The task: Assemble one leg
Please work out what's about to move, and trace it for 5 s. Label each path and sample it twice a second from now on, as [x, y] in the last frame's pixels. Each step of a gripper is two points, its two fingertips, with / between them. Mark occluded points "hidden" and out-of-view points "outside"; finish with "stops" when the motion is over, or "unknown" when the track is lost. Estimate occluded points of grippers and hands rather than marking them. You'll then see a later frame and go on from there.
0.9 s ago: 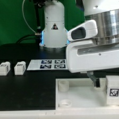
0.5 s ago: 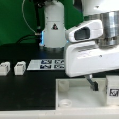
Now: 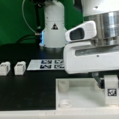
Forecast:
robot gripper: [103, 88]/[118, 87] [100, 84]/[113, 89] [109, 86]/[112, 91] [107, 84]/[114, 93] [100, 84]/[118, 91] [99, 89]/[118, 91] [104, 89]/[118, 93] [106, 89]/[113, 95] [112, 88]/[108, 97] [114, 86]/[106, 97] [115, 85]/[106, 96]

